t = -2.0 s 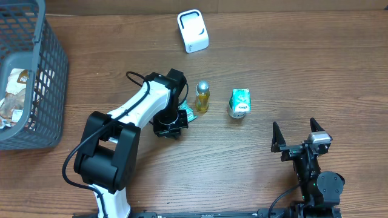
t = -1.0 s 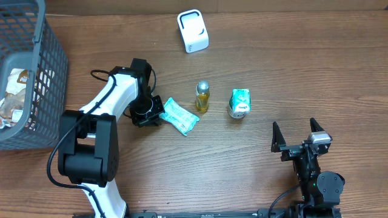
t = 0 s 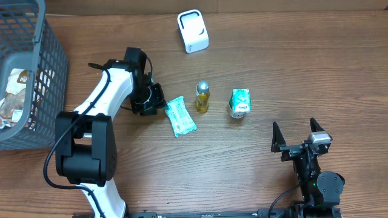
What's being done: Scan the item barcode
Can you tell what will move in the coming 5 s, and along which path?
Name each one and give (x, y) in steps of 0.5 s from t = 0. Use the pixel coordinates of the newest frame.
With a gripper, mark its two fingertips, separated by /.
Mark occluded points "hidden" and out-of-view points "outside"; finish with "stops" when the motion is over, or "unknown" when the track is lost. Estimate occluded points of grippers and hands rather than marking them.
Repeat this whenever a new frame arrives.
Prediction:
flat teal packet: (181, 116) (181, 116) (181, 116) (181, 116) (177, 113) (174, 111) stops
robot's left gripper: (158, 113)/(168, 109) (169, 120)/(180, 117) (169, 118)/(176, 116) (172, 118)/(172, 118) (164, 113)/(167, 112) (168, 109)/(173, 108) (170, 116)/(176, 115) (170, 119)/(176, 118) (169, 118)/(176, 117) stops

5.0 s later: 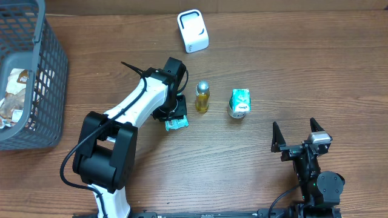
robot's left gripper: (171, 119)/(179, 117) (170, 119)/(178, 118) (168, 123)/(177, 121) (164, 121)/(180, 119) (165, 127)/(179, 125) (161, 111)/(180, 109) (93, 52)/(126, 54) (14, 29)/(57, 26) outside outside/(29, 91) (15, 115)/(41, 106)

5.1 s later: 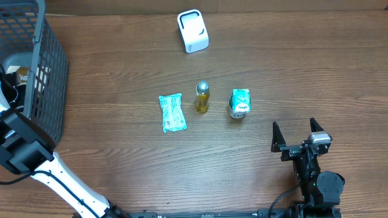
beige and brown snack pouch: (13, 96) (14, 92) (9, 80) (7, 59) (47, 55) (116, 71) (134, 94) (136, 103) stops
robot's left gripper: (15, 116)/(40, 108) (15, 116)/(34, 111) (24, 98)/(27, 97) outside (45, 54)/(46, 54) (119, 75)/(119, 75) (136, 102)/(137, 102) (141, 106)/(149, 106) (161, 107)/(162, 107) (168, 109)/(170, 109) (137, 101)/(155, 101)

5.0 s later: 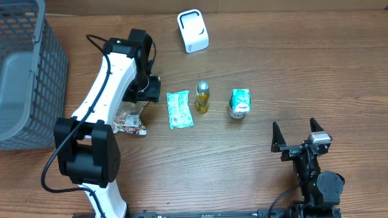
beige and brown snack pouch: (136, 103) (136, 103) (137, 99) (137, 99) (137, 99) (137, 100) (138, 101) (140, 101) (144, 99) (148, 98) (148, 98)
robot's left gripper: (137, 101)/(155, 101) (134, 109)/(148, 110) (138, 104)/(150, 104) (127, 102)/(143, 102) (125, 114)/(141, 112) (130, 117)/(145, 114) (126, 105)/(146, 101) (118, 114)/(138, 109) (128, 115)/(144, 108) (129, 115)/(149, 104) (77, 71)/(109, 60)

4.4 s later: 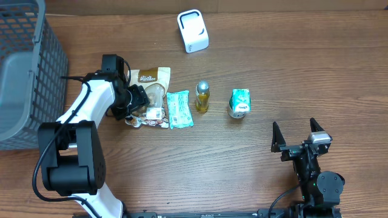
robot's left gripper: (130, 113)/(148, 103) (89, 75)/(119, 64) (70, 73)/(102, 62) stops
robot's right gripper: (276, 124)/(309, 119) (276, 124)/(309, 119) (276, 124)/(309, 119) (276, 124)/(309, 119) (276, 124)/(309, 119) (276, 124)/(309, 119) (276, 124)/(309, 119) (279, 124)/(313, 119) (297, 94)/(336, 92) (270, 85)/(299, 86) (259, 90)/(283, 94)

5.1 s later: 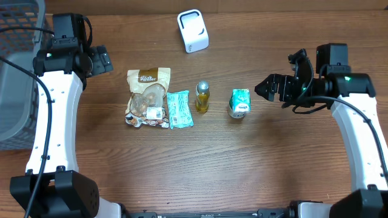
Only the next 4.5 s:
teal Kleenex tissue pack: (241, 101) (241, 101) (241, 101) (241, 101) (241, 101) (239, 93) (222, 113) (203, 132) (197, 139) (203, 115)
robot's right gripper: (257, 90)/(281, 95) (245, 98)/(257, 99) (244, 98)/(256, 99) (242, 100)/(252, 101) (244, 102)/(246, 102) (244, 93)/(244, 93) (226, 113)/(226, 113) (202, 137)/(202, 137) (203, 138)/(203, 138) (208, 126)/(208, 126)

